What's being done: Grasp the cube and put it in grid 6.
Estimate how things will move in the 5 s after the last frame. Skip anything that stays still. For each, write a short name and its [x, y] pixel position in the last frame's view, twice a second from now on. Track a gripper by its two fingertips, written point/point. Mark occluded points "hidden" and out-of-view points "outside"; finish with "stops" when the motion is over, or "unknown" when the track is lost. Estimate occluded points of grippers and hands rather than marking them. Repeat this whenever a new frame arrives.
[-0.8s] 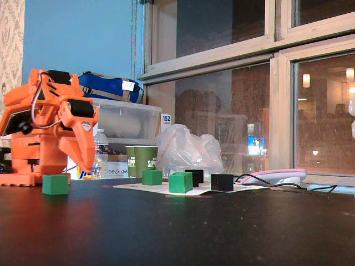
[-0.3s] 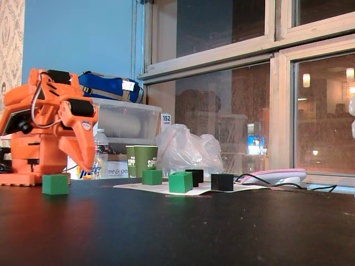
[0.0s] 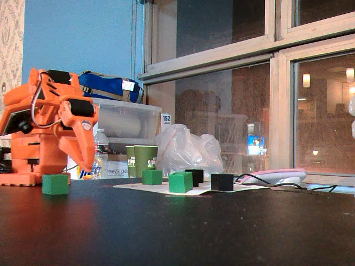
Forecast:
orange robot gripper: [87, 171]/[90, 171] [87, 171]/[90, 171] [87, 169]/[90, 169] [85, 152]/[88, 152] [70, 130]/[73, 130] [51, 134]/[58, 135] [47, 140]/[64, 142] [51, 148]/[72, 152] [44, 161]/[60, 166] [47, 172]/[62, 178] [52, 177]/[67, 185]

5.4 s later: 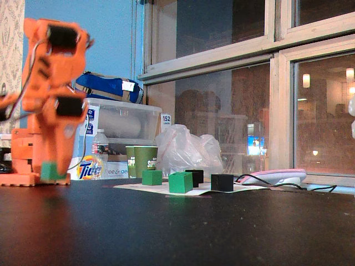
green cube: [53, 171] [107, 123] [140, 134] [160, 155] [156, 166] [160, 181] stops
orange robot gripper: [50, 166]/[63, 175] [96, 116]/[117, 123] [129, 130]/[151, 134] [151, 152]/[171, 155] [144, 156]/[163, 162] [141, 159]/[160, 158] [109, 138]/[120, 138] [88, 141]/[93, 141] [87, 165]/[91, 164] [87, 170]/[90, 169] [87, 170]/[90, 169]

